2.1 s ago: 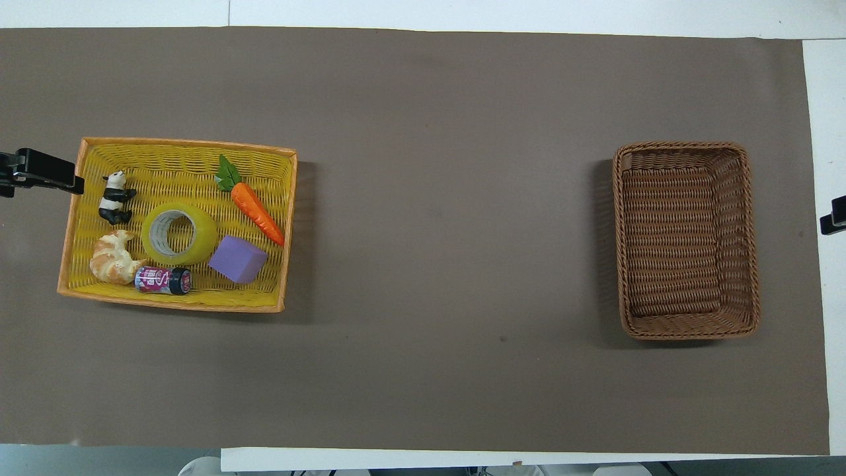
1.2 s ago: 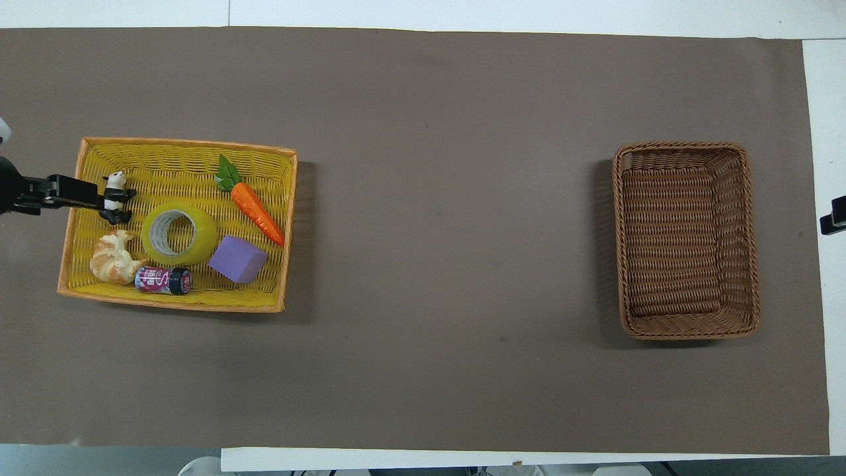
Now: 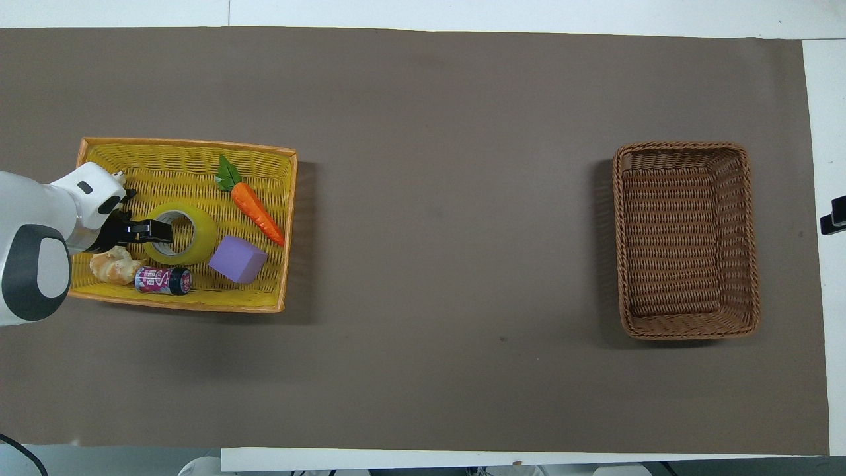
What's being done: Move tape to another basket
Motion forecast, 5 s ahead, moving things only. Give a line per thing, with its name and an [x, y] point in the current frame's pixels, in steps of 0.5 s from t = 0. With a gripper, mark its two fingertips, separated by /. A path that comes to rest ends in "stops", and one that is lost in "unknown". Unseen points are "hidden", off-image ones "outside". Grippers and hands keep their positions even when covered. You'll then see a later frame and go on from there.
yellow tape roll: [178, 234] [179, 235] [166, 222] [144, 201] [247, 187] [342, 198] [419, 210] [419, 209] [421, 211] [427, 215] [427, 217]
robot's left gripper: [167, 236]/[125, 240] [169, 239]/[142, 241] [164, 238]/[153, 239] [128, 206]/[116, 208] [226, 196]/[214, 200] [323, 210]/[312, 214] [397, 222]/[385, 227] [397, 221]/[385, 226] [399, 222]/[387, 227] [405, 227]/[393, 232] [405, 227]/[393, 232]
robot's right gripper: outside/[828, 232] outside/[828, 232] outside/[828, 232] outside/[828, 232] outside/[838, 239] outside/[802, 241] [802, 239]/[749, 241] [729, 256]/[698, 253] [644, 247]/[626, 241] [564, 235]/[542, 224] [511, 232]/[483, 221]

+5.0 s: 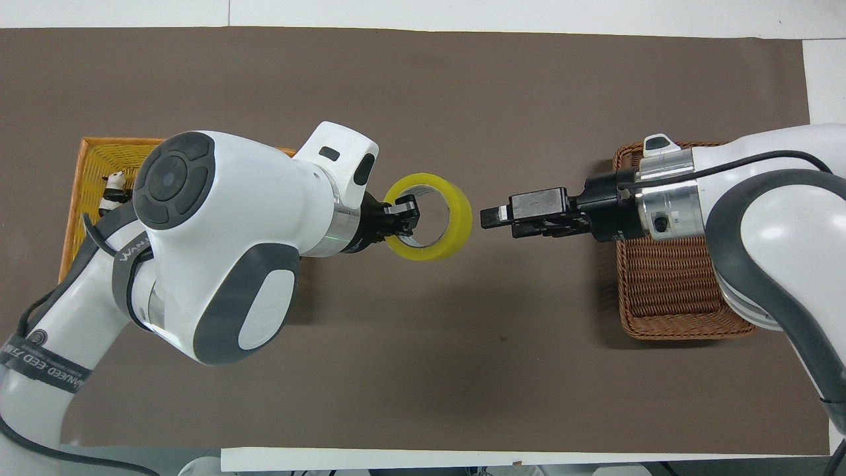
yellow tape roll: [427, 217] [429, 219] [432, 221] [433, 223] [432, 225] [430, 227] [429, 228] [428, 229] [428, 229] [458, 220] [575, 232]
robot's left gripper: [405, 227]/[393, 232] [406, 228]/[394, 233] [411, 232]/[398, 237] [410, 234]/[398, 239] [410, 235]/[398, 240] [410, 236]/[397, 241] [409, 238]/[396, 243] [408, 238]/[396, 243] [415, 236]/[386, 247] [343, 206]/[286, 233] [186, 175]/[129, 199]
robot's right gripper: [510, 232]/[482, 222] [487, 233]/[457, 220] [482, 235]/[452, 223] [481, 234]/[451, 221] [479, 235]/[450, 221] [471, 239]/[442, 226] [462, 241]/[438, 231] [459, 240]/[440, 233] [459, 241]/[440, 233] [488, 234]/[472, 226] [606, 239]/[596, 233]

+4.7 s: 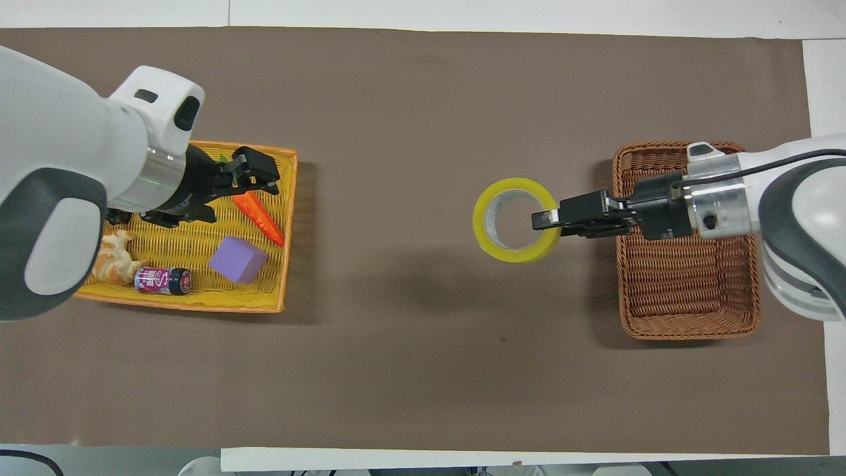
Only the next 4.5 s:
yellow tape roll: [517, 219] [627, 244] [682, 269] [683, 277] [681, 279] [679, 280] [685, 277] stops
robot's left gripper: [275, 188]/[218, 214] [101, 171]/[44, 192] [38, 182]/outside [44, 181]/outside [68, 186]/[3, 198] [73, 199]/[5, 202] [84, 207]/[15, 206] [108, 212]/[40, 208] stops
robot's right gripper: [542, 233]/[529, 226] [663, 259]/[653, 255] [706, 279]/[697, 277] [707, 282]/[697, 282] [703, 286]/[692, 287] [702, 285]/[691, 287] [720, 277]/[700, 281] [757, 246]/[727, 259] [821, 243]/[766, 254] outside/[829, 241]

